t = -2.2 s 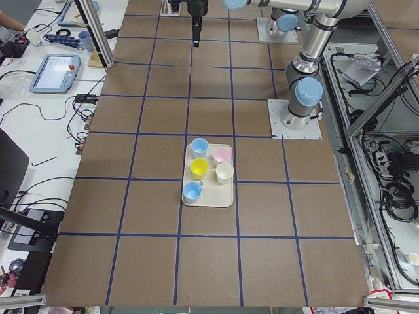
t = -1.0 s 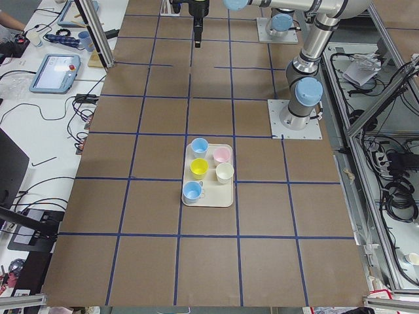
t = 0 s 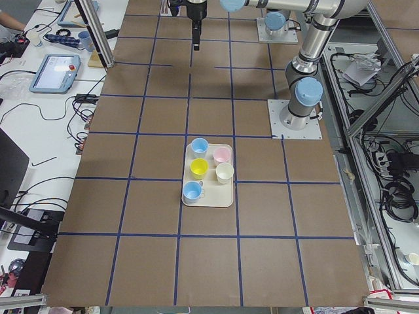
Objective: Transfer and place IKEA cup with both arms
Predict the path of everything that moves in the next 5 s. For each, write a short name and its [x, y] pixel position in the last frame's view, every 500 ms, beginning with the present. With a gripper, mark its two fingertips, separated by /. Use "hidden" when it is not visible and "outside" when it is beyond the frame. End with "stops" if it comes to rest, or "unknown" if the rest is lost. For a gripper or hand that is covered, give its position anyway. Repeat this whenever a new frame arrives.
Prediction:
robot's left gripper: [197, 51]/[197, 38] [197, 53]/[197, 40] [196, 53]/[197, 40] [195, 53]/[196, 39] [196, 49]/[197, 36] [197, 48]/[198, 35] [197, 48]/[198, 35] [197, 48]/[198, 35] [197, 47]/[198, 34] [197, 45]/[198, 32] [199, 38]/[200, 23]

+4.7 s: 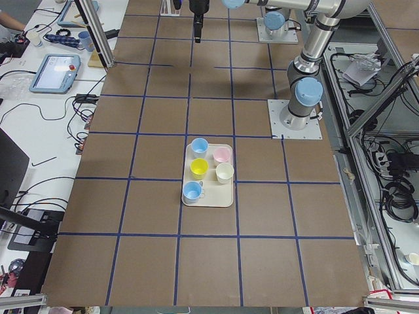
robot's left gripper: [198, 43]/[199, 29] [199, 33]/[200, 16] [201, 11]/outside outside outside outside outside outside outside outside outside

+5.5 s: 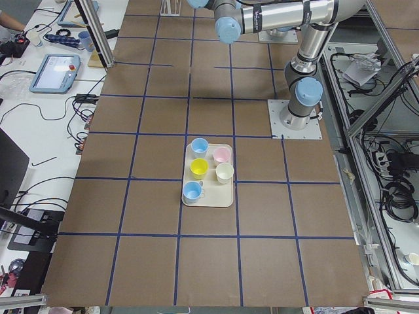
grey cup: hidden hidden [186, 12] [192, 47] [197, 83] [204, 116] [211, 149] [219, 178] [217, 184] [216, 189] [216, 189]
robot's left gripper: outside outside [184, 6]/[184, 6] [189, 46]/[189, 46] [197, 78]/[197, 78] [210, 116]/[210, 115] [222, 152]/[222, 151] [221, 171]/[221, 170] [219, 179]/[219, 178] stops

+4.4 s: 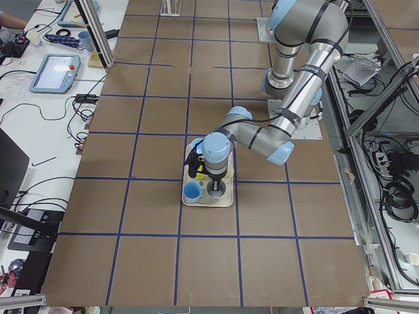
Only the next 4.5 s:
robot's left gripper: [217, 182]/[217, 181] [218, 181]/[218, 180] [217, 182]/[217, 181] [216, 186]/[217, 178] [204, 172]/[207, 158] [190, 120]/[193, 106] [190, 70]/[193, 56] [203, 43]/[205, 30] stops

